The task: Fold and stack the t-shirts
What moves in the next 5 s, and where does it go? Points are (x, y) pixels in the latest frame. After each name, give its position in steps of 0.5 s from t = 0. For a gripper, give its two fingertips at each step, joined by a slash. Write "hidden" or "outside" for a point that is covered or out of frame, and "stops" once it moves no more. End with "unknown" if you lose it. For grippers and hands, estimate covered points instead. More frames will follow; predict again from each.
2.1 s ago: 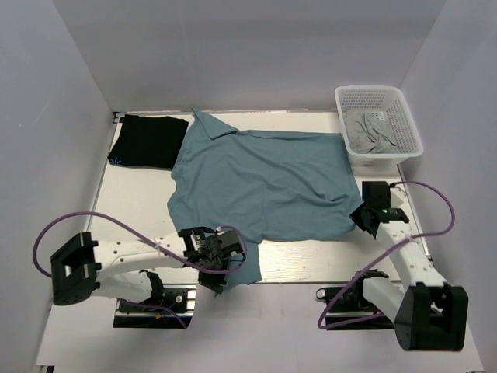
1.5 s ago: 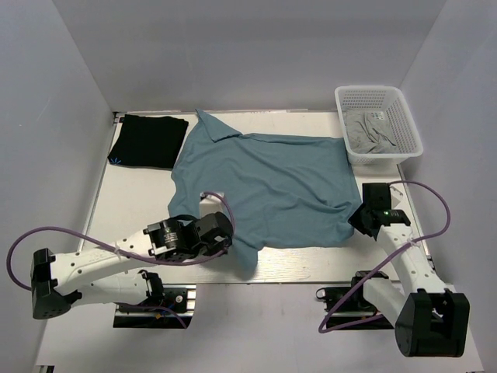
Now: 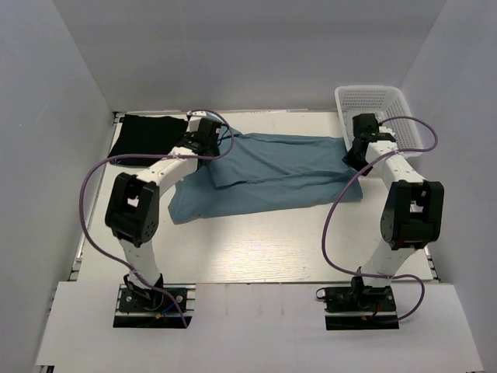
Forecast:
blue t-shirt: (260, 171) (260, 171) (260, 171) (256, 194) stops
robot's left gripper: (193, 154)/(211, 150) (185, 166)/(209, 158) (186, 204)/(209, 195) (176, 230)/(199, 218) (198, 213)/(221, 203) (212, 211)/(223, 208) (225, 195)/(225, 195) (228, 179)/(251, 176) (225, 166)/(249, 166) (187, 130)/(210, 122) (190, 133)/(211, 127)
robot's right gripper: (351, 165)/(361, 172) (338, 169)/(357, 181) (323, 183)/(341, 194) (325, 201)/(342, 214) (332, 198)/(354, 210) (331, 201)/(352, 212) (330, 200)/(351, 211) (332, 202)/(353, 214) (332, 200)/(353, 211) (328, 170)/(349, 180) (330, 160)/(351, 170)

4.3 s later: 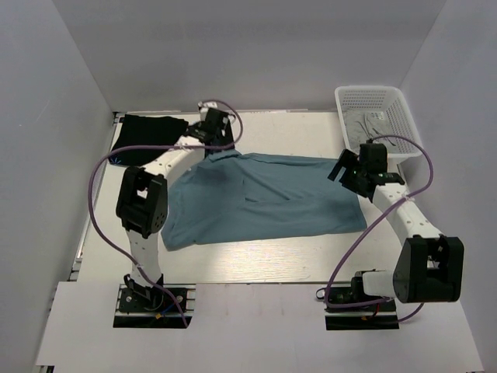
blue t-shirt: (258, 197) (258, 197) (258, 197) (258, 197) (258, 197) (258, 197) (258, 198) (259, 199) (262, 203) (264, 206) (265, 208)
robot's left gripper: (201, 148)/(225, 144) (187, 131)/(209, 125) (198, 128)/(207, 126) (201, 130)/(201, 130) (192, 128)/(192, 128) (189, 136)/(189, 136) (187, 136)/(187, 136) (185, 150)/(185, 150) (182, 179)/(182, 179) (182, 189)/(182, 189) (171, 234)/(193, 219)
robot's right gripper: (330, 176)/(351, 187) (330, 162)/(351, 173) (328, 165)/(349, 175) (330, 164)/(352, 174) (320, 149)/(338, 160) (322, 154)/(336, 164) (331, 163)/(332, 164) (333, 166)/(333, 166) (337, 171)/(337, 171) (338, 165)/(338, 165) (344, 182)/(349, 184)

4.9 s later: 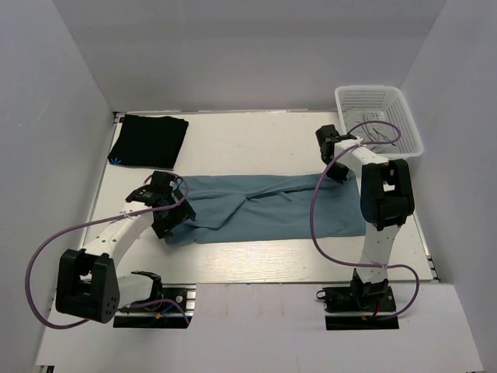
blue t-shirt: (265, 208) (265, 208) (266, 206) (264, 205) (261, 203) (260, 203) (260, 203) (258, 203) (256, 202) (252, 195) (241, 192)
robot's left gripper: (172, 233)/(193, 219) (181, 200)/(202, 185) (195, 194)/(214, 180) (193, 191)/(212, 177) (190, 189)/(209, 176) (188, 189)/(208, 176) (188, 189)/(208, 176) (188, 188)/(208, 176) (186, 186)/(207, 175) (205, 144)/(225, 134) (256, 123)/(270, 117)
robot's right gripper: (342, 181)/(344, 182) (349, 184)/(353, 186) (335, 176)/(348, 182) (342, 184)/(356, 194) (347, 178)/(355, 186) (353, 179)/(353, 179) (357, 184)/(357, 184) (353, 184)/(367, 196) (324, 180)/(342, 192) (303, 204)/(322, 215) (228, 266)/(247, 256)

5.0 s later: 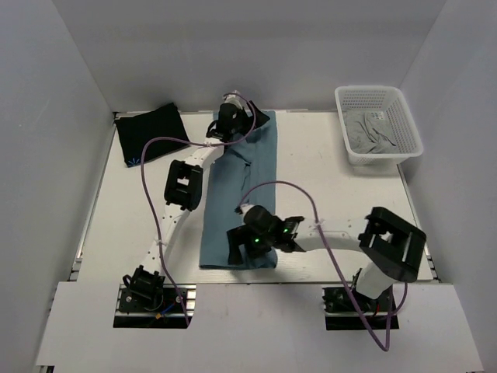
robot's left gripper: (254, 123)/(269, 116) (252, 122)/(269, 116) (238, 125)/(256, 120) (221, 118)/(242, 113) (204, 174)/(226, 167) (207, 236)/(229, 231) (203, 284)/(224, 279) (209, 285)/(223, 283) (209, 283)/(227, 283) (220, 265)/(237, 265) (215, 274)/(229, 275)
robot's right gripper: (230, 263)/(249, 254) (231, 273)/(248, 261) (249, 272)/(268, 259) (253, 263)/(273, 250) (266, 244)/(289, 237) (283, 258)/(305, 257) (277, 267)/(291, 266) (279, 268)/(286, 267) stops

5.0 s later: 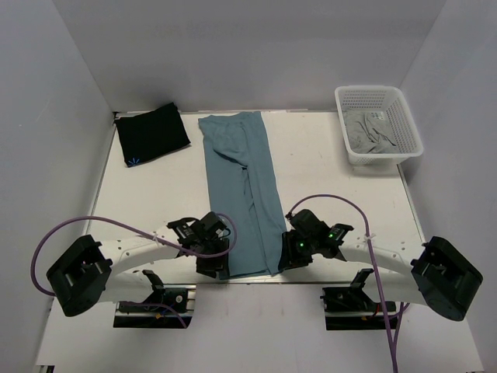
blue t-shirt: (245, 197) (245, 196) (243, 185) (241, 171) (239, 166) (239, 163) stops
robot's left gripper: (215, 275)/(229, 276) (227, 276)/(227, 276) (235, 244)/(235, 244) (225, 204)/(225, 204) (219, 182)/(219, 182) (219, 168)/(219, 168) (203, 156)/(225, 146) (201, 191)/(224, 183) (207, 208)/(229, 203) (216, 203)/(229, 200) (214, 205)/(229, 202)
robot's right gripper: (279, 267)/(284, 267) (280, 266)/(282, 266) (270, 237)/(271, 237) (266, 194)/(267, 194) (258, 170)/(259, 170) (257, 163)/(258, 163) (247, 146)/(263, 147) (263, 185)/(283, 185) (264, 197)/(283, 197) (262, 197)/(277, 197) (266, 200)/(274, 200)

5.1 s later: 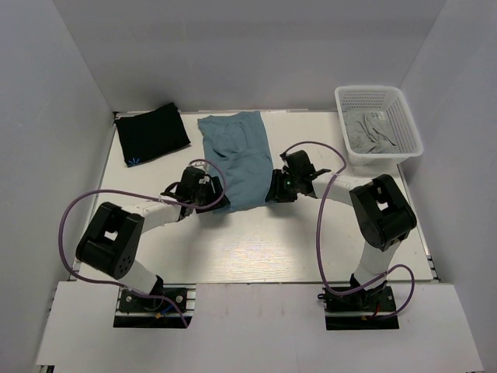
blue t-shirt: (238, 162) (238, 162) (237, 167) (241, 191) (244, 197) (248, 192) (250, 191) (247, 186) (238, 174) (235, 170) (234, 169)
robot's left gripper: (213, 206)/(229, 202) (213, 212)/(224, 209) (219, 208)/(221, 208) (222, 237)/(224, 237) (225, 230)/(227, 230) (223, 204)/(225, 203) (231, 195)/(233, 194) (220, 180)/(222, 179) (211, 168)/(213, 167) (198, 152)/(211, 138) (218, 158)/(233, 148)
robot's right gripper: (266, 200)/(274, 200) (268, 201)/(275, 202) (271, 203)/(273, 203) (275, 225)/(275, 225) (278, 213)/(278, 213) (278, 184)/(278, 184) (279, 176)/(279, 176) (269, 162)/(269, 162) (256, 145)/(256, 145) (243, 137)/(260, 135) (239, 149)/(255, 145)

